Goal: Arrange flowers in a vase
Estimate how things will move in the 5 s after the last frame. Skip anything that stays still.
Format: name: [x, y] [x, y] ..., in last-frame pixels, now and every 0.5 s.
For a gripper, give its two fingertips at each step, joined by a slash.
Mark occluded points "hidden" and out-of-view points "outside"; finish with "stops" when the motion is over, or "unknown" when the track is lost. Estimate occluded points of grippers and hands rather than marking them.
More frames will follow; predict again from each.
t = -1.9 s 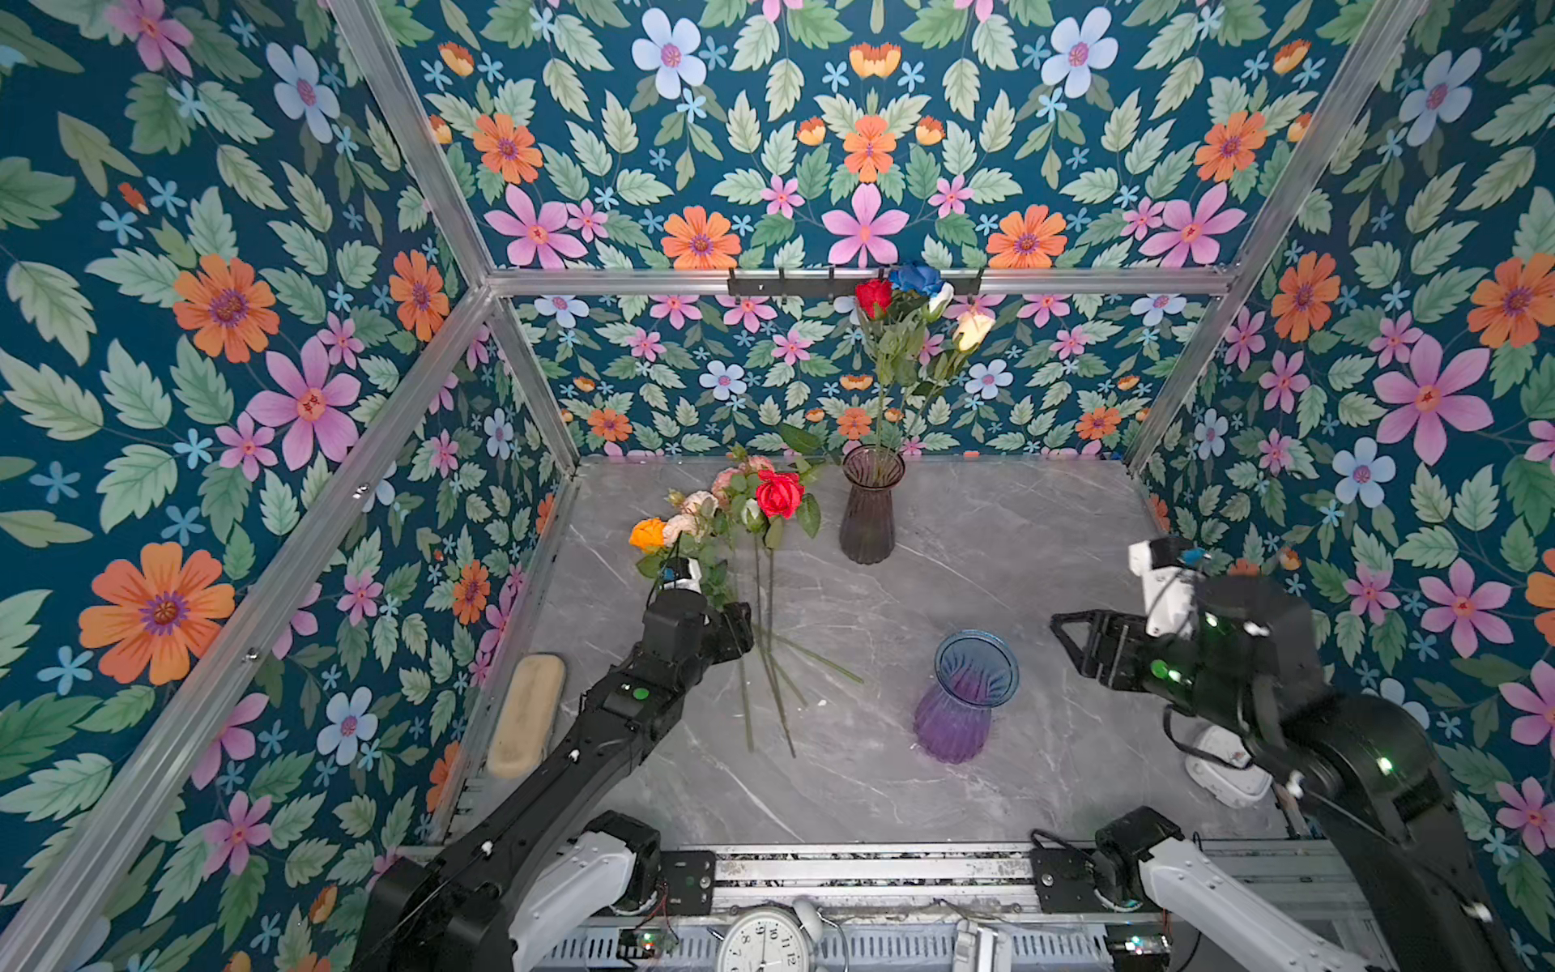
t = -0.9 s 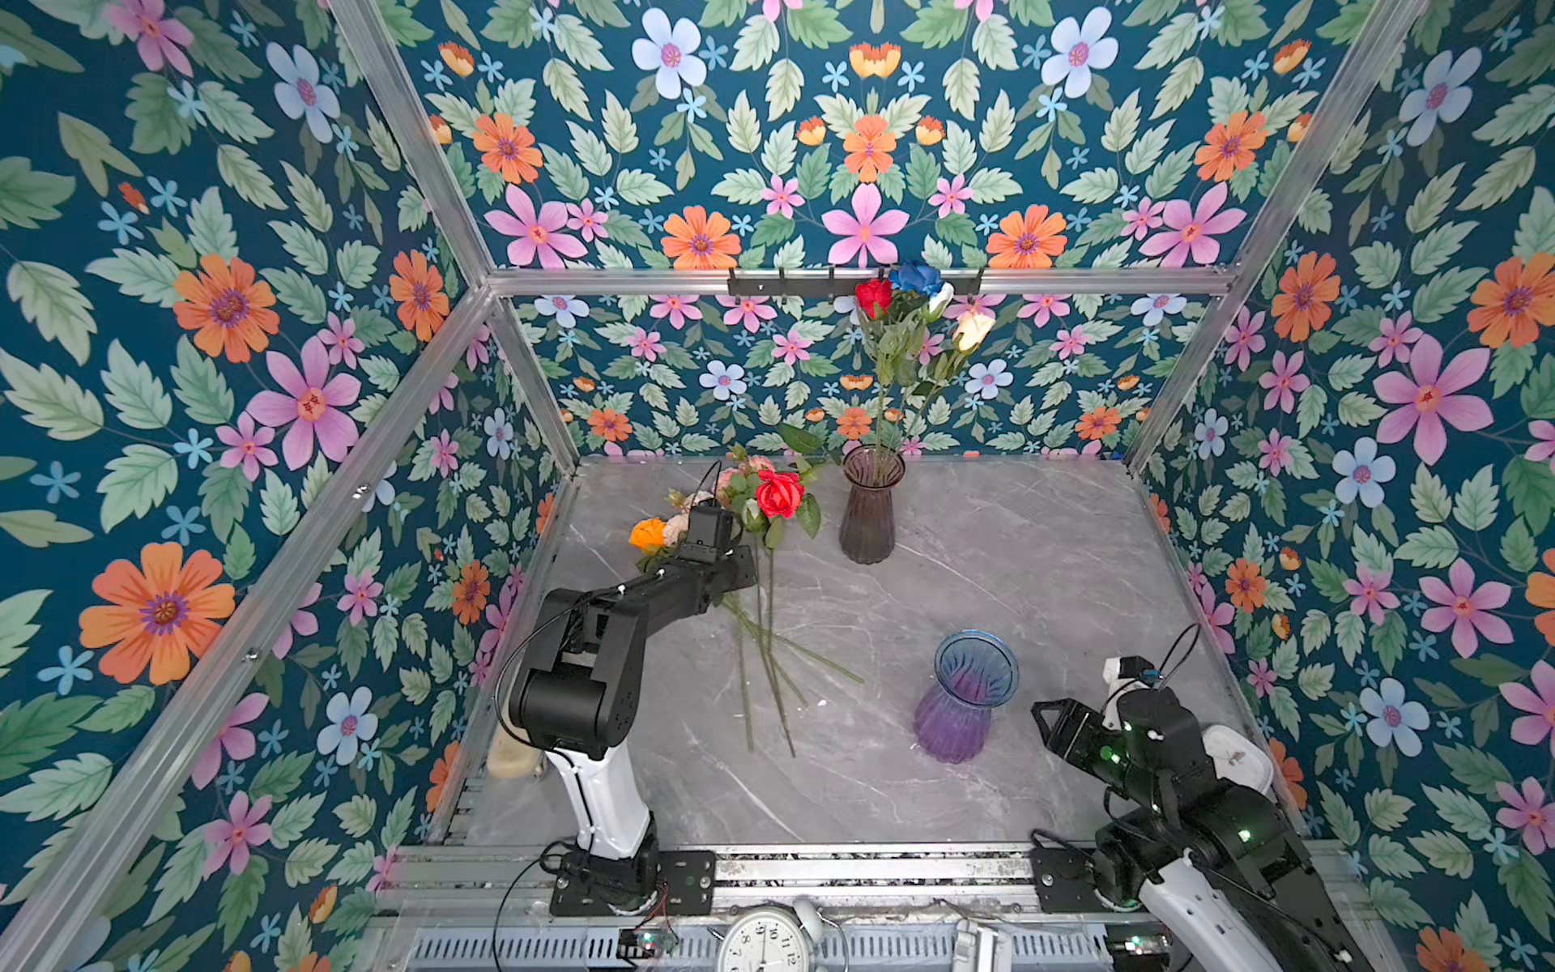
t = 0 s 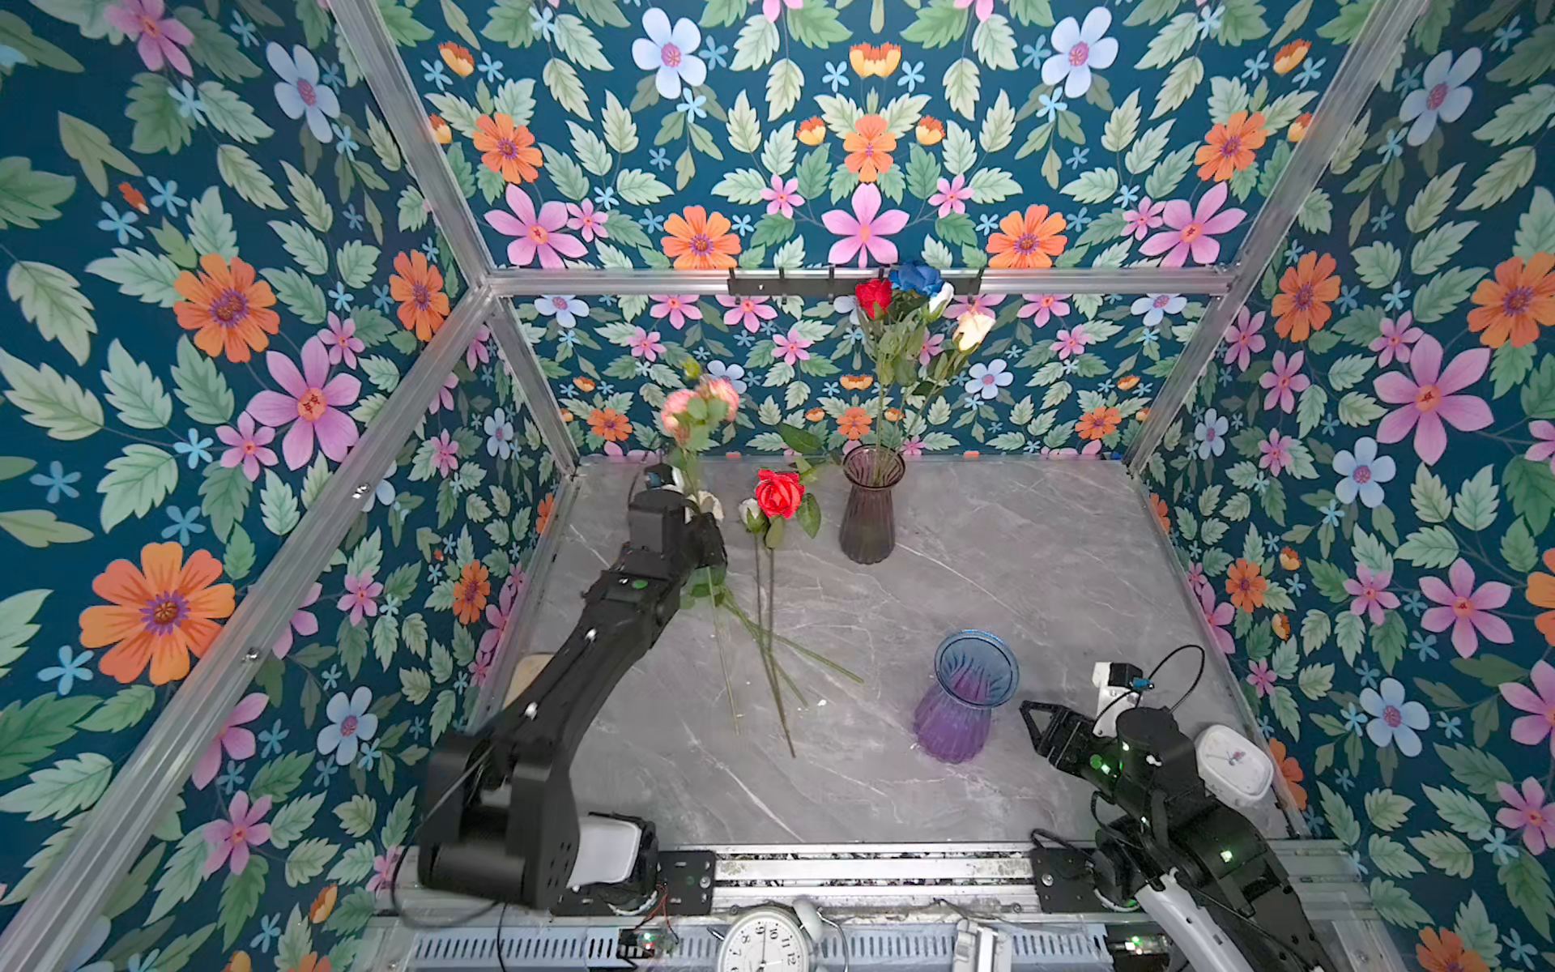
peach-pink rose spray with bud: [702, 522] [840, 390] [1005, 335] [1111, 335] [1131, 333] [1060, 469] [1027, 508] [1060, 522] stops
robot's left gripper: [703, 523]/[706, 522] [703, 441]/[705, 442] [959, 501]/[961, 504] [1027, 489]/[1028, 492] [1043, 477]/[1045, 481] [998, 571]/[999, 574] [972, 574]/[989, 609] [746, 551]/[785, 558] [684, 577]/[704, 567] [740, 539]/[757, 533] [750, 555]/[764, 550]

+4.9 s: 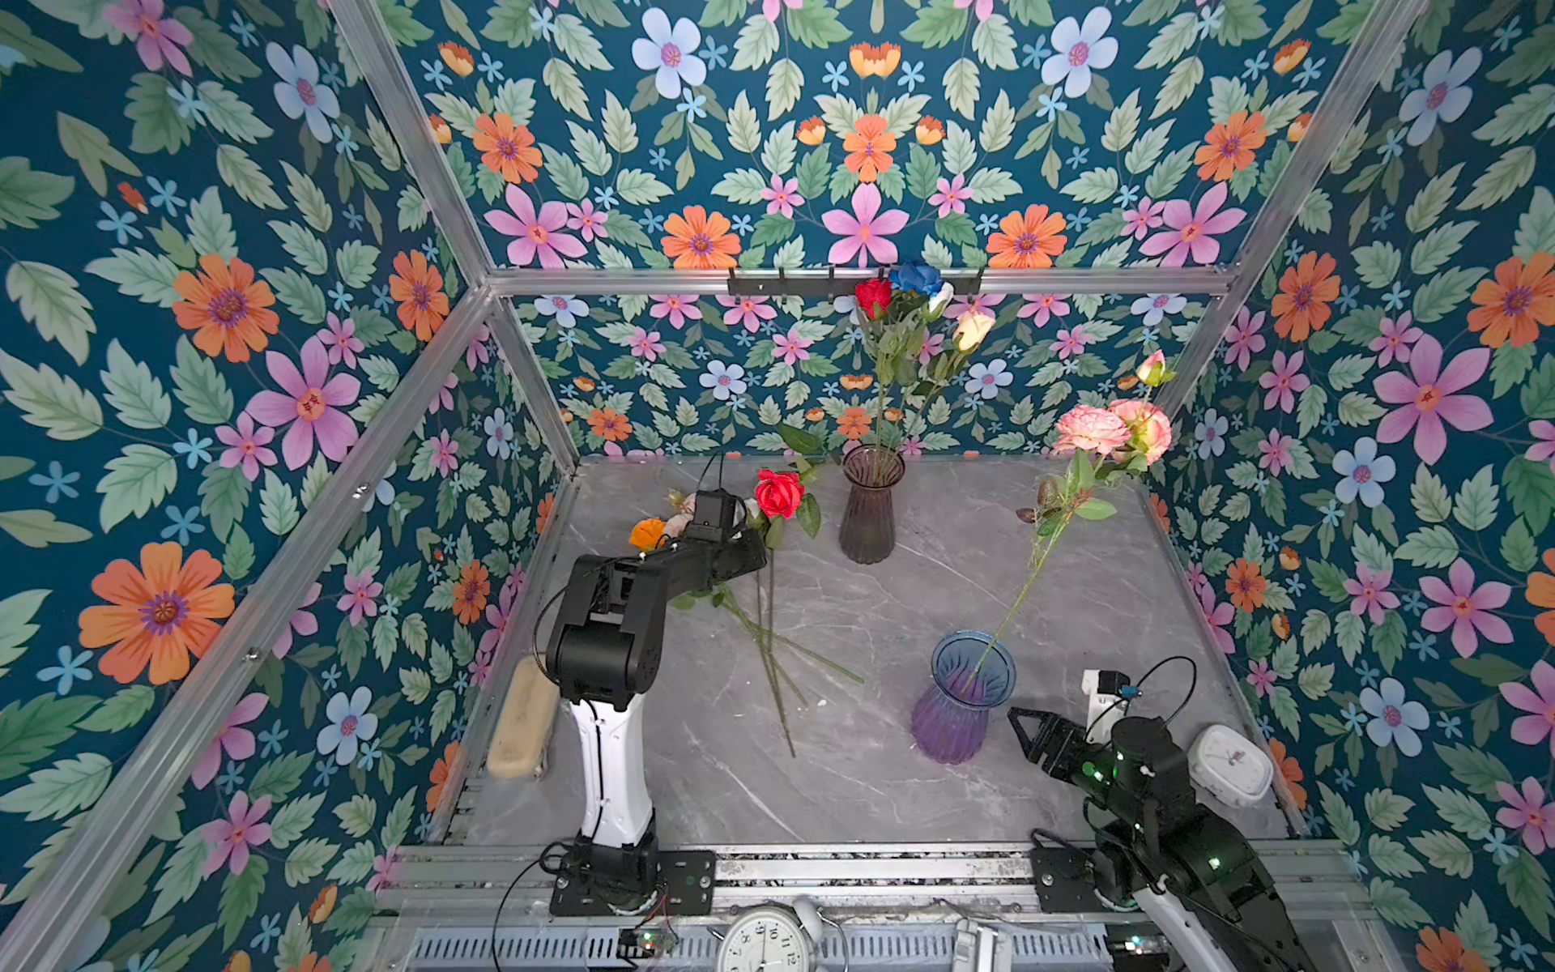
single white rose: [765, 622] [738, 595] [698, 511] [774, 442] [954, 444] [1024, 480] [1015, 524] [1006, 568] [1003, 583] stops
robot's left gripper: [748, 555]/[764, 549] [746, 537]/[748, 536] [661, 460]/[664, 459] [783, 405]/[785, 407] [998, 414]/[1000, 417] [1059, 454]/[1061, 457] [1010, 509]/[1033, 540] [849, 543]/[876, 563] [742, 570]/[764, 570] [760, 559]/[774, 556] [765, 564]/[780, 562]

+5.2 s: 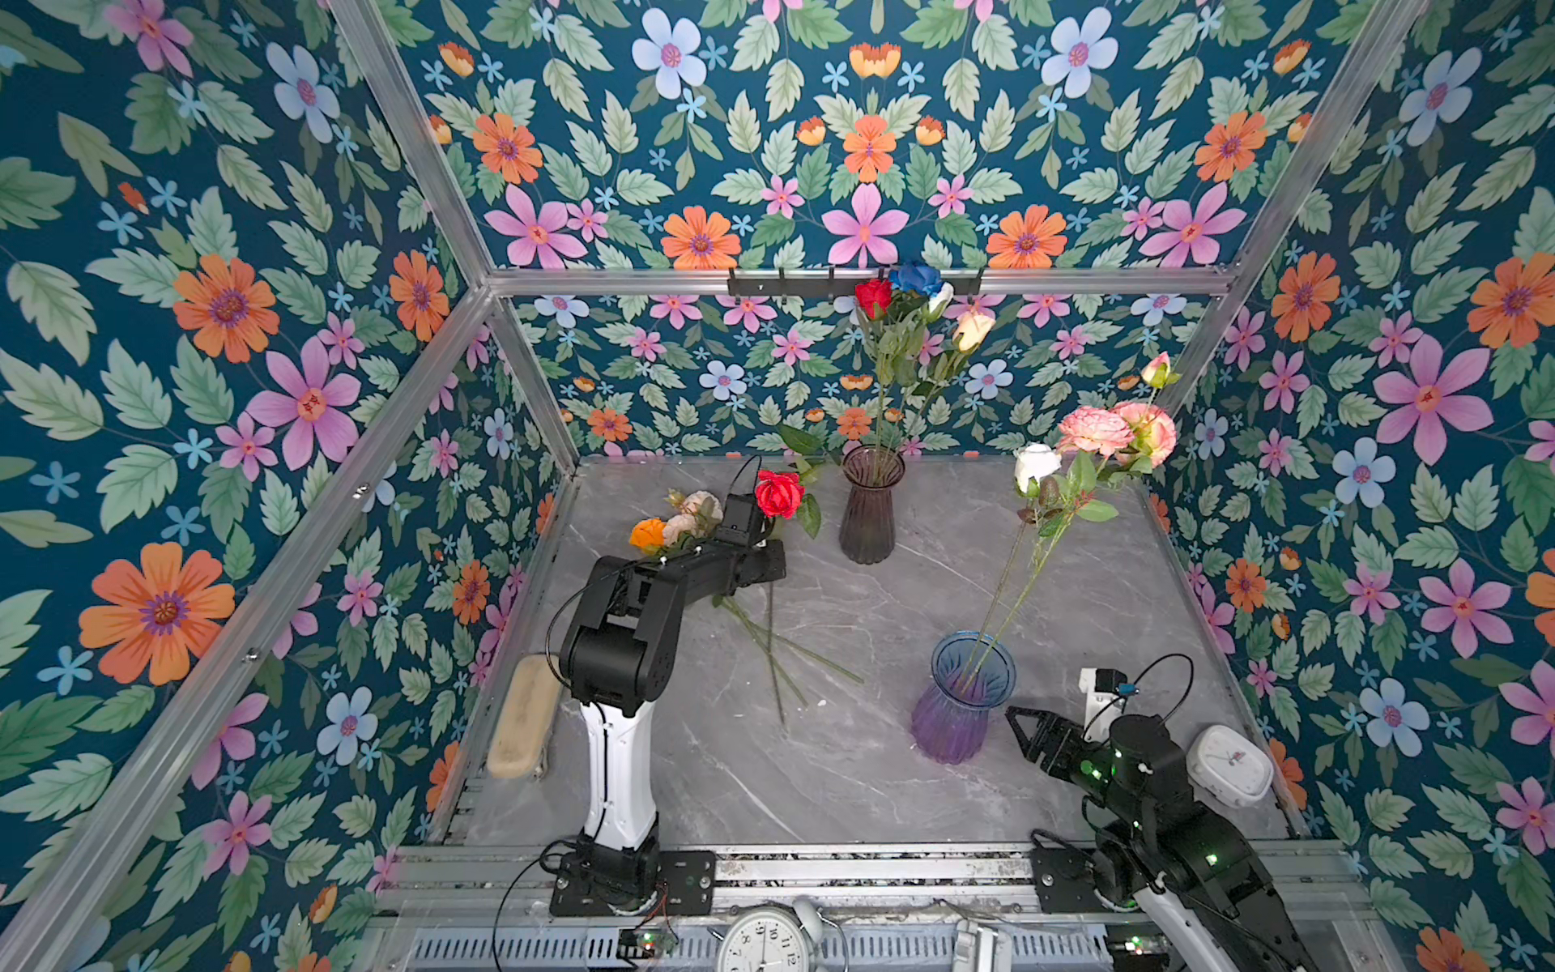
single pale pink rose: [773, 598] [773, 598] [753, 600] [678, 510] [775, 343] [994, 416] [1004, 456] [1015, 496] [1011, 565] [997, 573] [986, 571]
robot's left gripper: [769, 564]/[776, 563] [769, 564]/[779, 564] [753, 567]/[755, 567] [678, 483]/[680, 482] [793, 396]/[794, 396] [986, 444]/[988, 446] [1024, 426]/[1026, 427] [1019, 473]/[1021, 475] [998, 525]/[1012, 549] [818, 520]/[845, 529] [692, 579]/[717, 566]

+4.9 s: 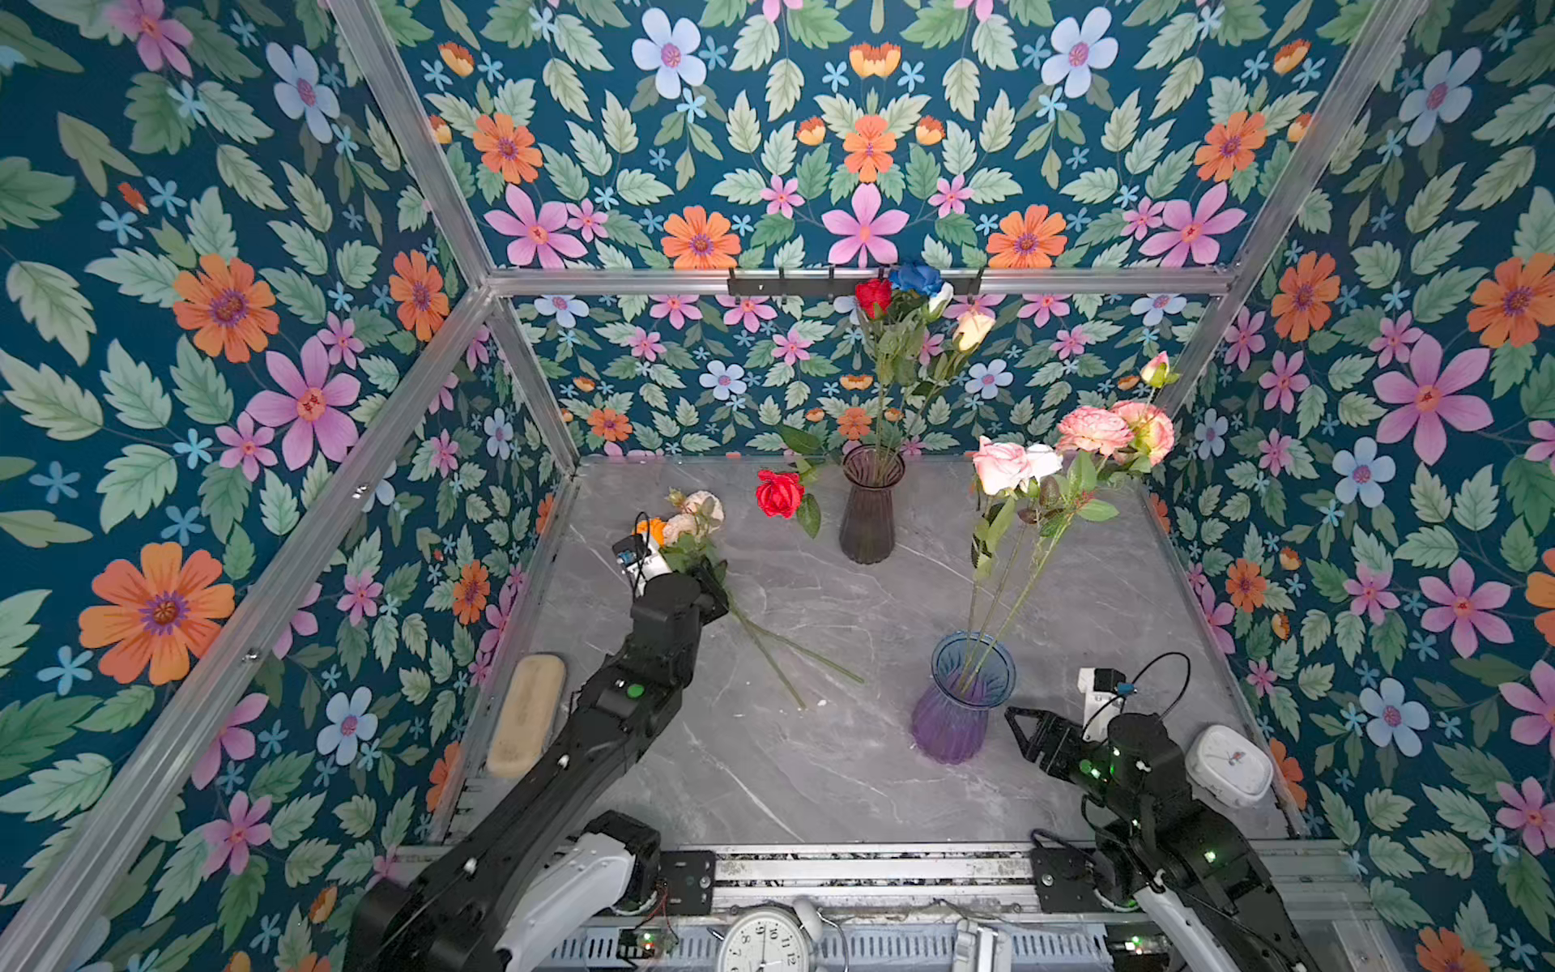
cream rose spray with bud: [726, 590] [727, 591] [731, 591] [735, 564] [676, 454] [775, 420] [1054, 504] [1061, 521] [1093, 520] [1153, 492] [1112, 501]
robot's left gripper: [680, 573]/[706, 559] [729, 593]/[747, 584] [727, 606]/[745, 596] [744, 587]/[746, 586] [700, 510]/[703, 509] [789, 487]/[791, 490] [1001, 581]/[1002, 585] [1010, 605]/[1011, 608] [1021, 610]/[1023, 619] [809, 542]/[837, 550] [790, 552]/[815, 553]
robot's right gripper: [1007, 713]/[1037, 725] [1008, 712]/[1038, 723] [1008, 712]/[1038, 723] [1008, 712]/[1038, 723] [1008, 712]/[1039, 724] [1043, 647]/[1068, 644] [1032, 621]/[1031, 601] [1021, 593]/[1024, 586] [1023, 589]/[1023, 589] [1099, 555]/[1100, 554] [1065, 549]/[1067, 549]

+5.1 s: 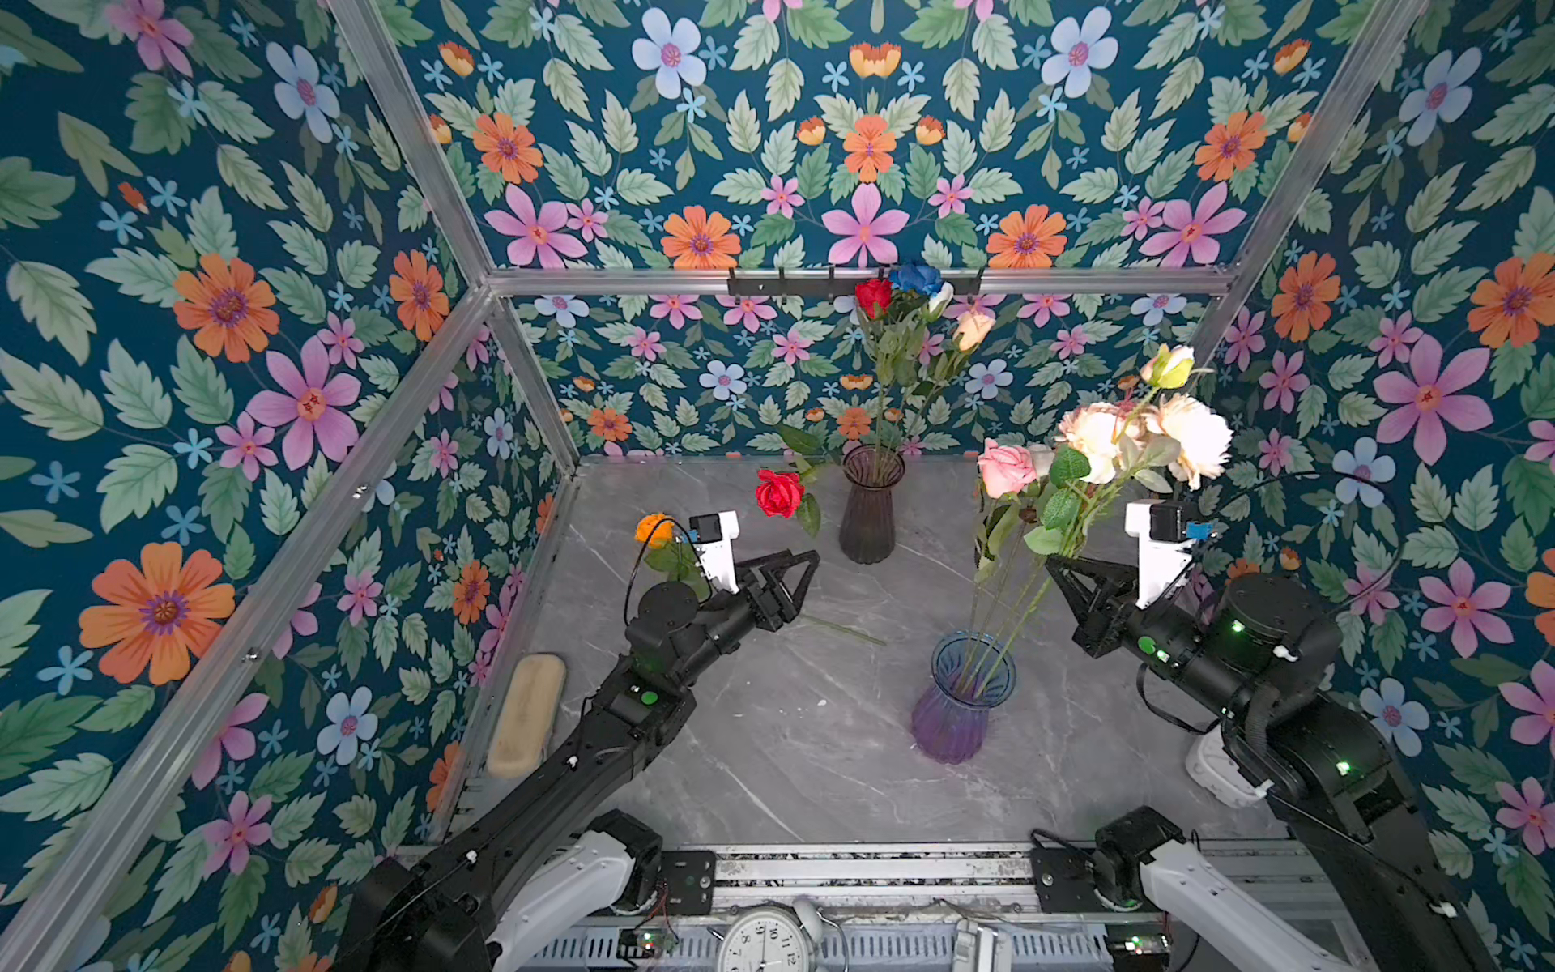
cream rose spray with bud: [1091, 508] [1040, 530] [991, 569] [977, 601] [943, 594] stops
yellow-orange rose: [743, 586] [743, 586] [743, 586] [743, 586] [743, 586] [743, 586] [743, 586] [746, 581] [737, 589] [712, 549] [732, 523]
robot's left gripper: [791, 554]/[816, 555] [795, 555]/[818, 556] [791, 558]/[814, 559] [779, 568]/[803, 565] [716, 596]/[745, 575] [711, 595]/[731, 578] [728, 594]/[740, 581] [716, 583]/[724, 574] [713, 577]/[714, 575] [688, 525]/[690, 523] [729, 510]/[731, 511]
robot's right gripper: [1051, 558]/[1052, 557] [1013, 575]/[1015, 575] [975, 593]/[990, 586] [1024, 617]/[1061, 602] [1039, 679]/[1069, 671] [1009, 718]/[1032, 719] [1010, 722]/[1034, 722] [1009, 723]/[1034, 722] [1008, 722]/[1034, 722] [1003, 721]/[1024, 715] [1018, 717]/[1021, 693]

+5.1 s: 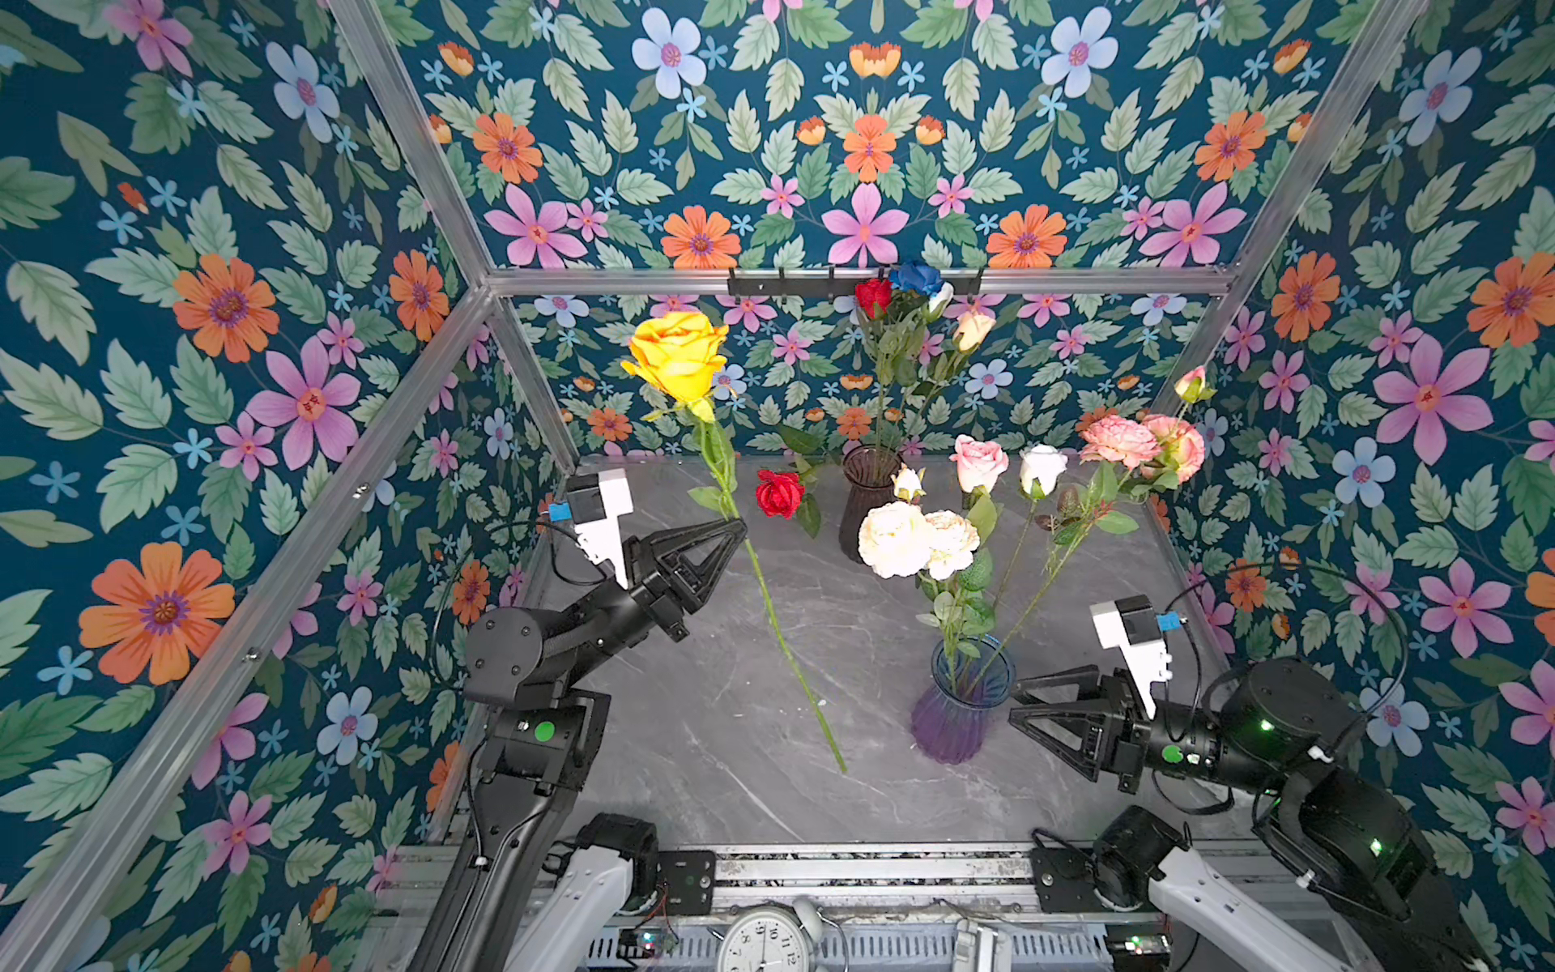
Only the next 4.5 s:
yellow-orange rose: [736, 518] [926, 581] [924, 592] [923, 602] [941, 601] [1042, 546] [1094, 492] [1042, 520] [972, 573] [934, 600]
robot's left gripper: [745, 520]/[746, 522] [914, 590]/[915, 592] [906, 588]/[907, 590] [914, 628]/[915, 630] [913, 631]/[913, 634] [862, 605]/[884, 668] [828, 624]/[858, 675] [833, 622]/[866, 672] stops
robot's right gripper: [1011, 710]/[1011, 687] [984, 697]/[981, 670] [905, 707]/[911, 688] [899, 655]/[907, 641] [899, 665]/[900, 663] [1014, 601]/[1015, 599] [1073, 507]/[1075, 506] [1022, 544]/[1023, 544] [982, 604]/[1001, 598] [1024, 611]/[1068, 598]

